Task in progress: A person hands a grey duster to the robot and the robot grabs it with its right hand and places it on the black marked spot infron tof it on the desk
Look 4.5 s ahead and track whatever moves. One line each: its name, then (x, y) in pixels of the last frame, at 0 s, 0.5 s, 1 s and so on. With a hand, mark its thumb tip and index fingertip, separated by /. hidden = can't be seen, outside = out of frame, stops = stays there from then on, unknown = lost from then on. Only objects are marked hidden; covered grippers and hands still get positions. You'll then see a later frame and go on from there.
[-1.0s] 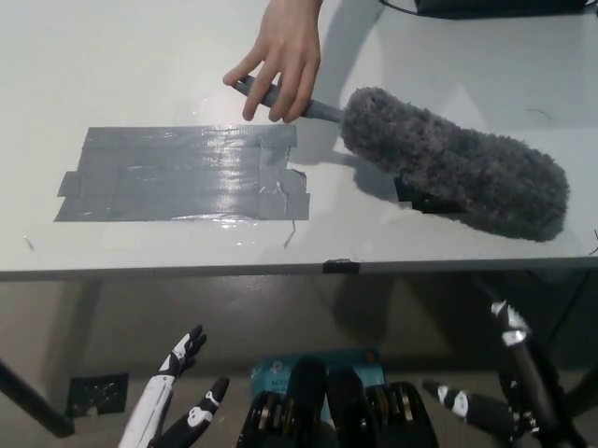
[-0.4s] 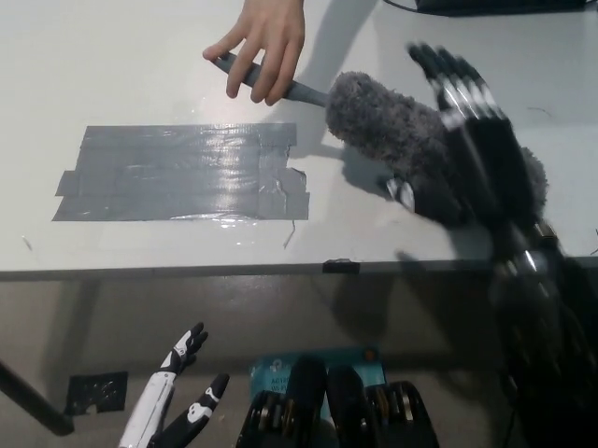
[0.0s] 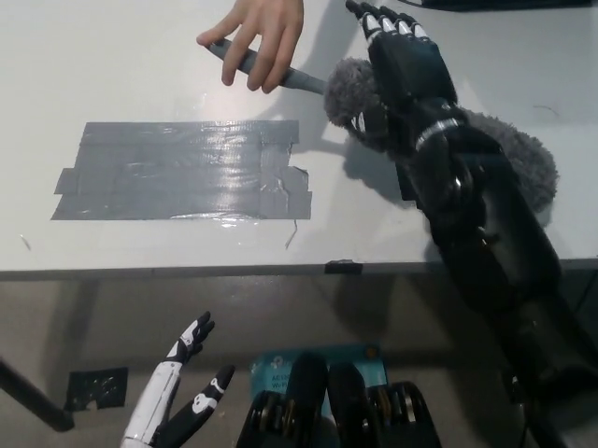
grey fluffy duster: (406, 119) (392, 113) (407, 130) (446, 62) (486, 30) (487, 126) (480, 171) (478, 185) (479, 193) (479, 193)
left robot hand: (231, 366)/(208, 313) (240, 364)/(216, 305) (245, 365)/(221, 305) (248, 362)/(224, 303) (246, 357)/(225, 299) (249, 368)/(225, 310) (250, 366)/(226, 308) (251, 362)/(227, 303) stops
right robot hand: (347, 125)/(349, 3) (349, 144)/(353, 62) (374, 149)/(376, 94) (390, 78)/(396, 9) (446, 54)/(450, 0) (470, 151)/(464, 82) (456, 195)/(436, 119) (439, 204)/(423, 133) (447, 194)/(439, 105) (452, 161)/(442, 46)
human hand: (198, 41)/(227, 84) (194, 27)/(222, 73) (220, 45)/(246, 90) outside outside outside outside outside outside outside

